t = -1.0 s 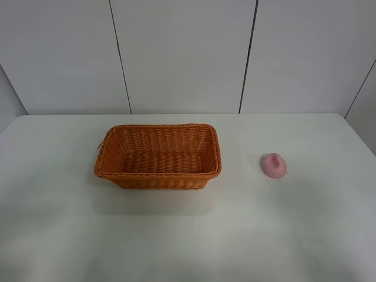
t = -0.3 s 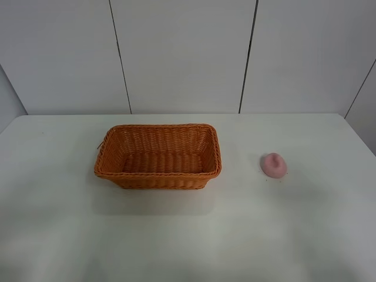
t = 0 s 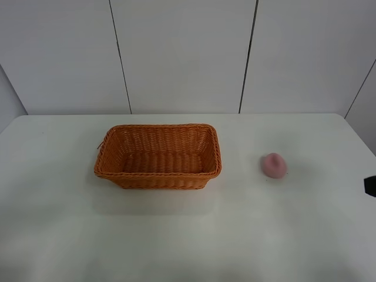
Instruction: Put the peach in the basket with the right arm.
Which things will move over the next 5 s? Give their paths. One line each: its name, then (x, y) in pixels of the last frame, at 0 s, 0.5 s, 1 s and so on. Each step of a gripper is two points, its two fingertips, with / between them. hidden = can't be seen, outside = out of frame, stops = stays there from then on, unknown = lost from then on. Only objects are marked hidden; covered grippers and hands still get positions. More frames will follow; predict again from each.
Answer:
pink peach: (274, 165) (274, 165) (274, 165) (274, 165) (276, 166) (280, 136) (277, 107) (230, 114) (176, 127) (172, 148) (171, 159)
black robot gripper: outside (298, 151)/(341, 149) (264, 146)/(301, 143) (261, 164)/(296, 161) (271, 169)/(285, 165) (278, 140)/(287, 136) (276, 111)/(285, 106) (229, 119)/(238, 113) (173, 131)/(185, 124) (161, 151)/(185, 141) (160, 143)/(193, 131)

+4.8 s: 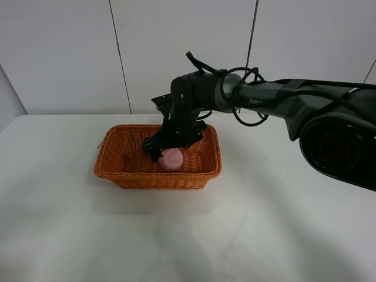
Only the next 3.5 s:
black robot gripper: (154, 162)/(186, 150) (166, 123)/(201, 110) (221, 105)/(256, 98) (262, 100)/(297, 99) (282, 105)/(322, 104) outside outside outside

